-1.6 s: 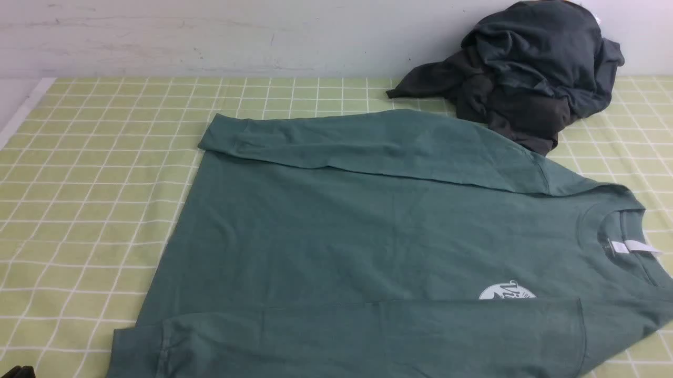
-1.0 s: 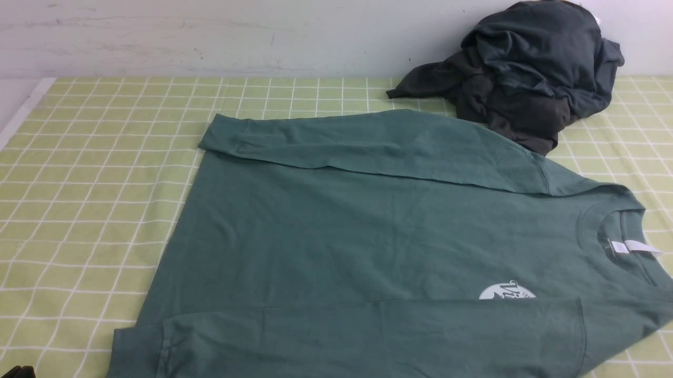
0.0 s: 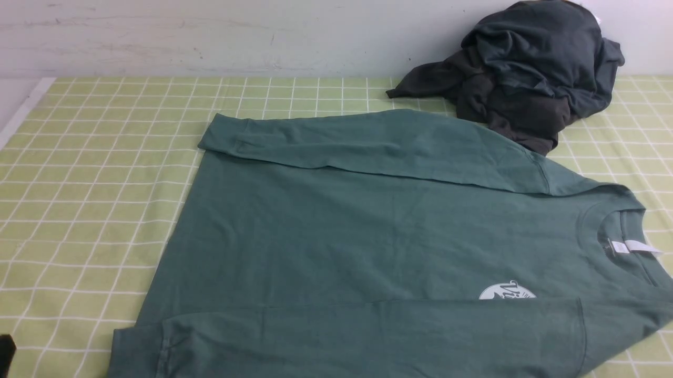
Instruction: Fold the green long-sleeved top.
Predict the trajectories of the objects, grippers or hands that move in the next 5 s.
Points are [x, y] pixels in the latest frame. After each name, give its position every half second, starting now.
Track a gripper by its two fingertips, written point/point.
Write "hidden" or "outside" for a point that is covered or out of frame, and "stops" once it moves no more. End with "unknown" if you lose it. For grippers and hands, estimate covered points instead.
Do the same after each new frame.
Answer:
robot's left gripper: [7, 352]/[7, 352] outside outside [111, 326]/[115, 326] [115, 327]/[147, 325] [122, 283]/[122, 283] [113, 319]/[131, 319] [127, 341]/[134, 340] [155, 262]/[158, 262] [187, 132]/[190, 132] [189, 139]/[207, 139]
robot's right gripper: outside outside outside [606, 295]/[606, 295] [551, 289]/[551, 289] [550, 286]/[550, 286] stops

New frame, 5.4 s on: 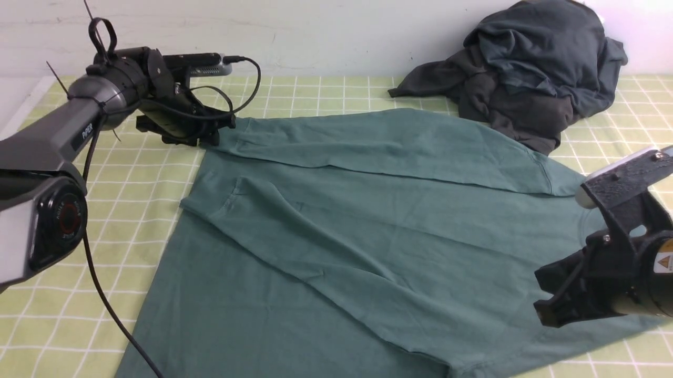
robot's left gripper: [199, 139]/[217, 139] [202, 116]/[203, 116] [176, 178]/[178, 179] [154, 228]/[170, 235] [137, 353]/outside [137, 377]/outside [143, 369]/[143, 369] [140, 353]/[140, 353] [148, 355]/[148, 355] [149, 355]/[150, 355] [155, 349]/[156, 350]
robot's right gripper: [547, 278]/[547, 278] [546, 276]/[546, 276] [548, 286]/[548, 286] [547, 291]/[547, 291] [543, 307]/[543, 307] [514, 315]/[514, 315] [503, 293]/[503, 293] [557, 343]/[556, 315] [575, 372]/[566, 346] [572, 357]/[568, 342] [576, 349]/[571, 326]

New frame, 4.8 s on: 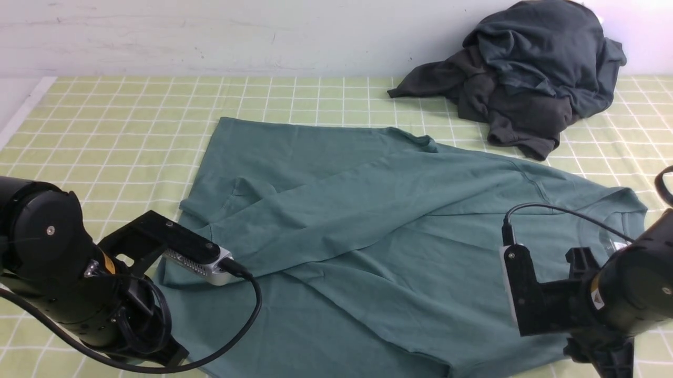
green long-sleeved top: [381, 261] [382, 260] [382, 260] [382, 259] [382, 258] [381, 254] [388, 204] [394, 173] [398, 171] stops
robot's left gripper: [154, 349]/[155, 349] [162, 351]/[162, 351] [163, 351]/[163, 351] [166, 351]/[167, 351] [167, 351]/[167, 352] [157, 335]/[157, 335] [147, 165]/[148, 165] [195, 79]/[195, 79] [194, 101]/[207, 102] [149, 56]/[171, 58] [119, 28]/[119, 28]
robot's right gripper: [574, 350]/[569, 327] [592, 348]/[588, 325] [586, 339]/[585, 331] [604, 329]/[604, 323] [609, 350]/[606, 328] [617, 307]/[618, 306] [595, 188]/[596, 187] [557, 132]/[558, 131] [546, 136]/[556, 128] [526, 117]/[531, 115] [636, 185]/[645, 184]

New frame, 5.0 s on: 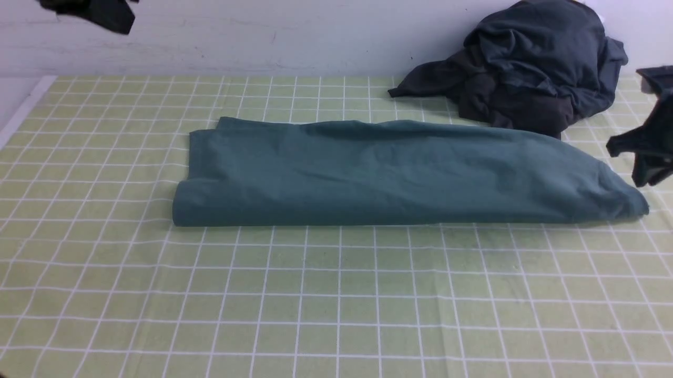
green long-sleeved top: [400, 174] [400, 174] [435, 168] [437, 169] [398, 182] [394, 187] stops
robot's left gripper: [119, 28]/[119, 28] [86, 165]/[86, 165] [82, 303]/[82, 303] [112, 276]/[112, 276] [112, 280]/[113, 280] [88, 252]/[89, 252] [88, 250]/[88, 250] [111, 236]/[111, 236] [39, 212]/[39, 212] [12, 202]/[13, 202] [12, 202]/[13, 202]
robot's right gripper: [636, 185]/[645, 184] [606, 213]/[645, 219] outside [519, 15]/[524, 15] [326, 134]/[337, 132] [338, 113]/[356, 107] [301, 189]/[301, 189] [313, 137]/[313, 137] [305, 133]/[306, 133] outside outside

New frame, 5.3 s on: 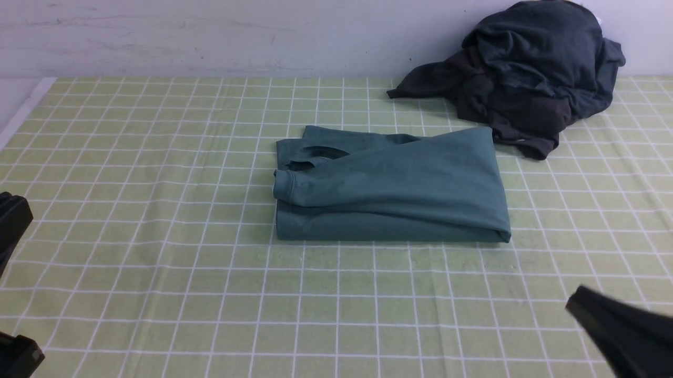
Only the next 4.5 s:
robot's left gripper: [12, 202]/[13, 202] [13, 202]/[13, 202] [12, 202]/[13, 202] [13, 202]/[13, 202] [13, 209]/[14, 209] [19, 319]/[20, 319] outside stops
robot's right gripper: [581, 287]/[582, 287] outside outside outside stops

